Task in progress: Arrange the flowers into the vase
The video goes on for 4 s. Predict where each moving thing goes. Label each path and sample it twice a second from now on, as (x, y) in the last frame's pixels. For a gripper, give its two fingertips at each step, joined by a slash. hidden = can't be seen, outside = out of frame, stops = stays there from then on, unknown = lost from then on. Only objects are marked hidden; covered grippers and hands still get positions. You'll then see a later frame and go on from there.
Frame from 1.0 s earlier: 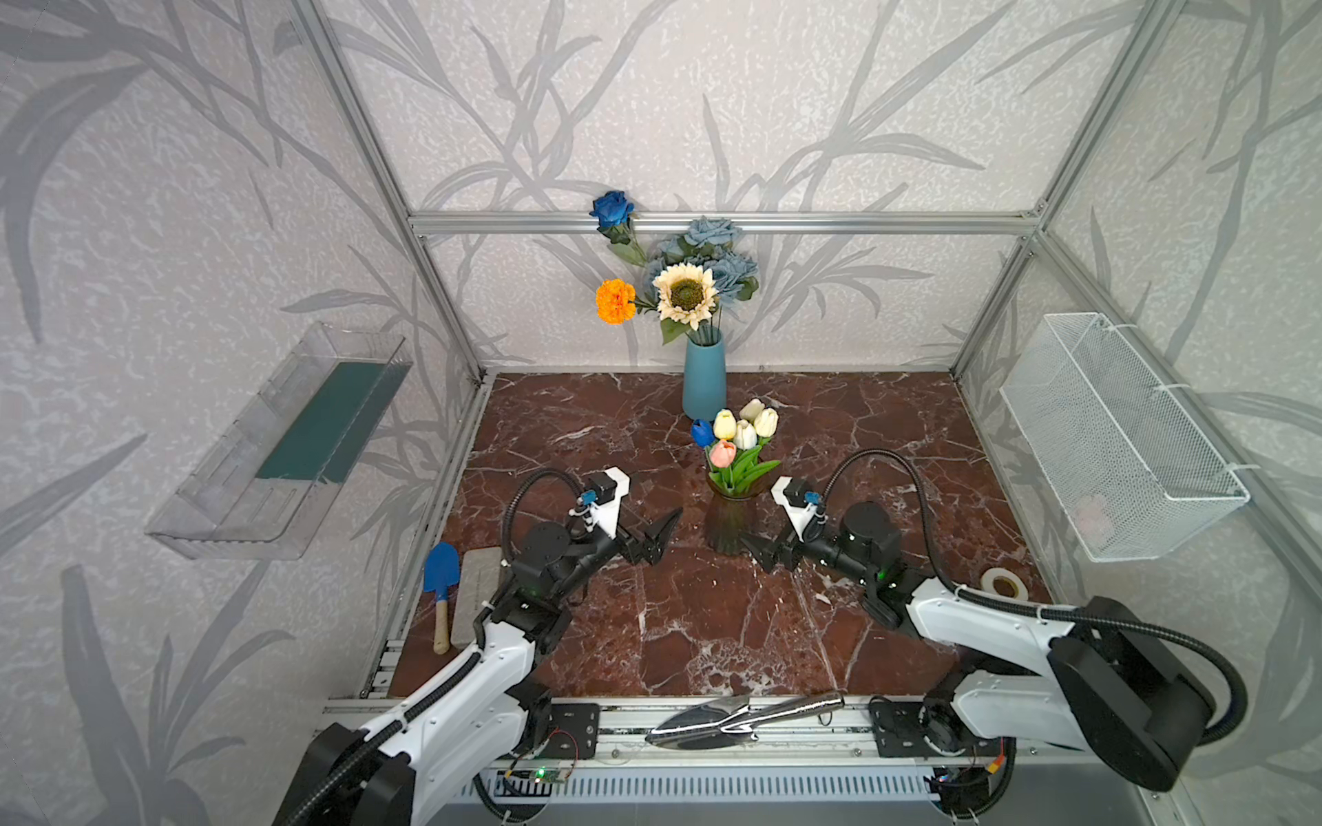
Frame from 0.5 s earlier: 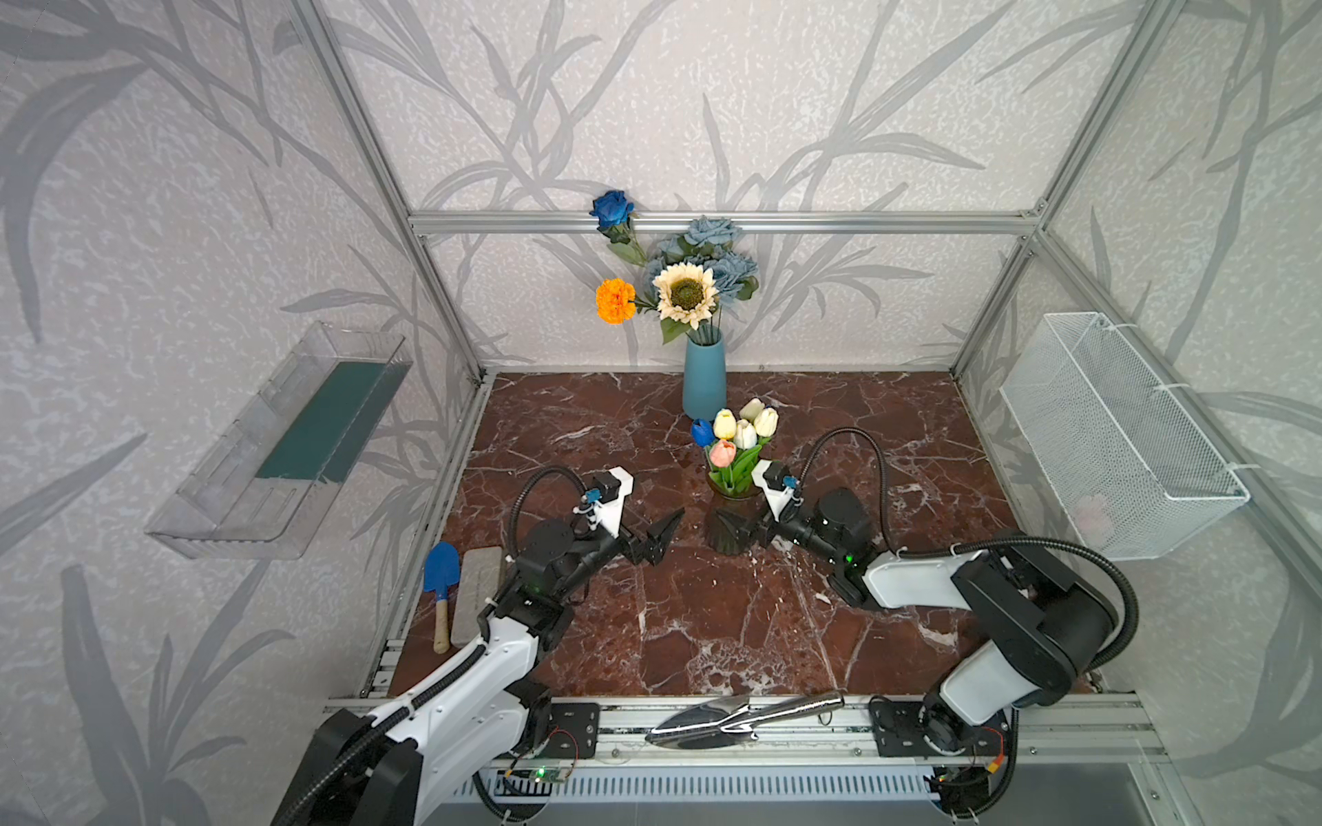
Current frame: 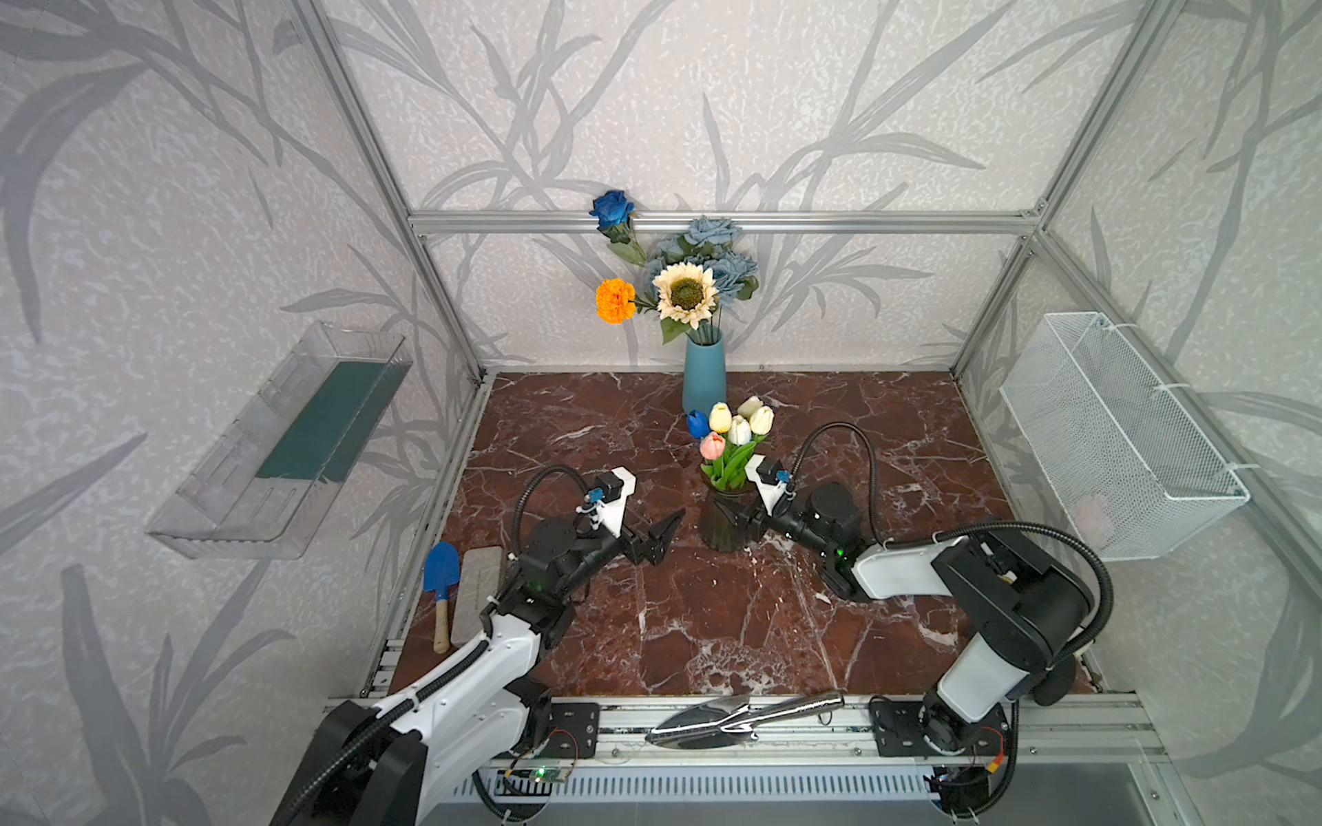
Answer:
dark glass vase with tulips: (727, 473) (756, 454) (762, 415) (768, 376) (770, 357) stops
left gripper: (684, 510)/(657, 562) (690, 500)/(663, 551) (693, 496)/(666, 546) (697, 491)/(670, 541) (698, 489)/(671, 539) (673, 471)/(659, 520) (504, 496)/(580, 479) (503, 503)/(578, 487) (494, 489)/(570, 473)
right gripper: (715, 512)/(742, 498) (740, 483)/(766, 473) (749, 445)/(774, 434) (758, 406)/(781, 396) (762, 388)/(787, 378) (777, 409)/(810, 403) (816, 479)/(901, 467) (852, 497)/(927, 486) (855, 481)/(925, 477)

